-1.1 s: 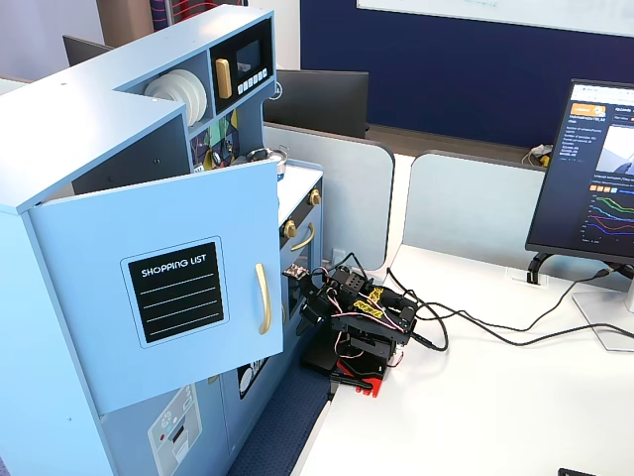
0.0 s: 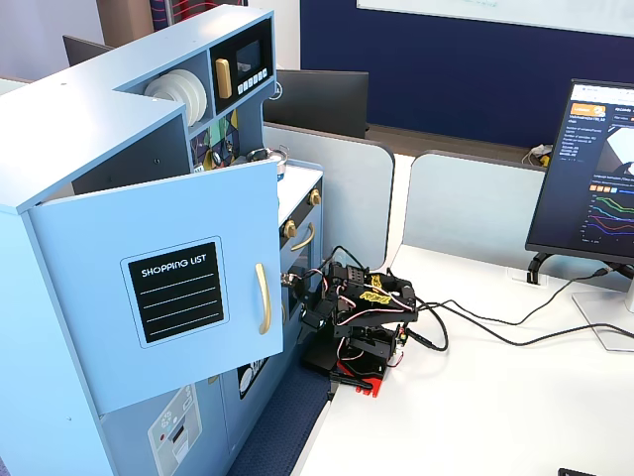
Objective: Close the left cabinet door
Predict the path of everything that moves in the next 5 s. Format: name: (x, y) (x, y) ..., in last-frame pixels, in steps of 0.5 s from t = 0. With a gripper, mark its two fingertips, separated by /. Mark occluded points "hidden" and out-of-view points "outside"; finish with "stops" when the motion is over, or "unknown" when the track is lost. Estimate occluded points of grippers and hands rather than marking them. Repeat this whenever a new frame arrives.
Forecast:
blue cabinet door with shopping list: (169, 281) (169, 281) (169, 281) (169, 281) (169, 281) (167, 278) (155, 267) (134, 257) (132, 255) stops
black robot gripper: (296, 334)/(300, 337) (287, 317)/(291, 321) (284, 275)/(292, 282) (294, 267)/(309, 275) (294, 290)/(311, 299) (268, 287)/(282, 298) (234, 260)/(242, 271) (202, 235)/(205, 246) (224, 246)/(227, 254) (246, 257)/(248, 262) (261, 277)/(263, 280)

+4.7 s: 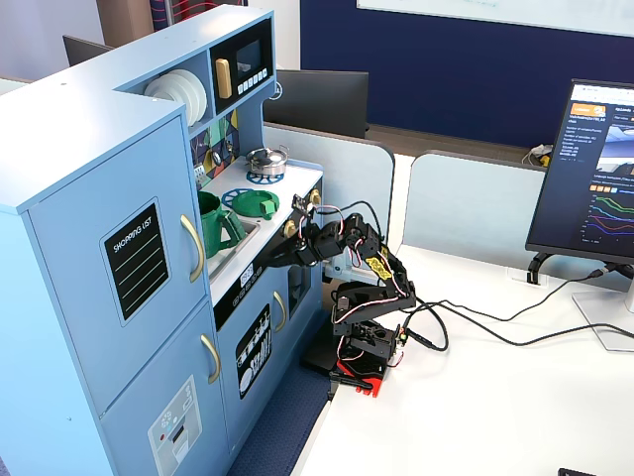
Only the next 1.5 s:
black robot gripper: (255, 262)/(257, 265) (265, 287)/(268, 291) (275, 308)/(278, 311) (296, 332)/(299, 335)

